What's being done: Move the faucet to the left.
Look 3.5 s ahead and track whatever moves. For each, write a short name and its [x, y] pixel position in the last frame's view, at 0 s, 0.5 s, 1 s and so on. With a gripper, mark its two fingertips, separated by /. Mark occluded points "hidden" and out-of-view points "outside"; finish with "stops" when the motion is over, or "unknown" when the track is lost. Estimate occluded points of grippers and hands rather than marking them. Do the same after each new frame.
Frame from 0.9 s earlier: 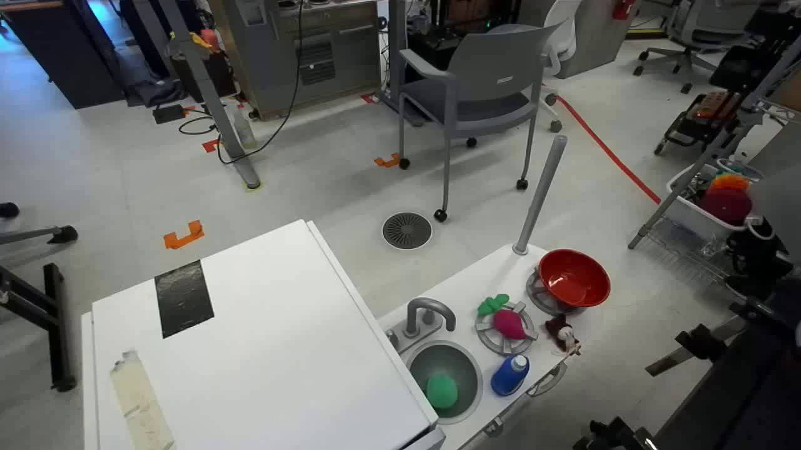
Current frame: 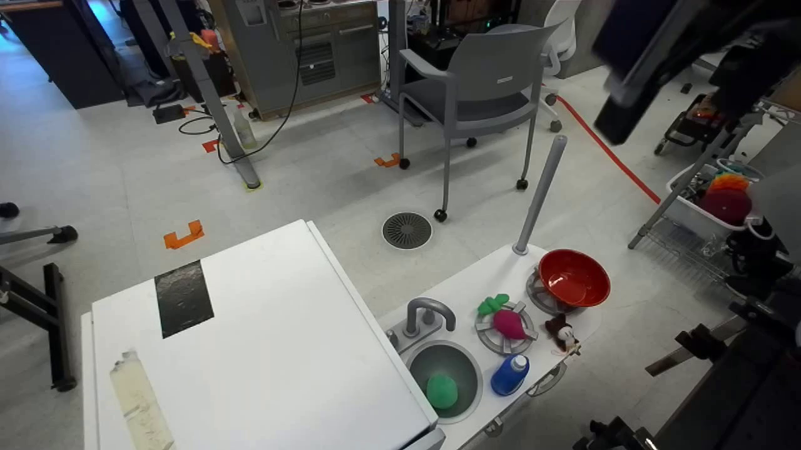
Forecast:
gripper: [715, 111]/[610, 133] [567, 231]/[506, 248] [521, 300]/[477, 322] [480, 311]/[442, 331] [450, 317]/[415, 340] [437, 328]/[401, 353] [436, 339]/[399, 363] [460, 348]/[420, 370]

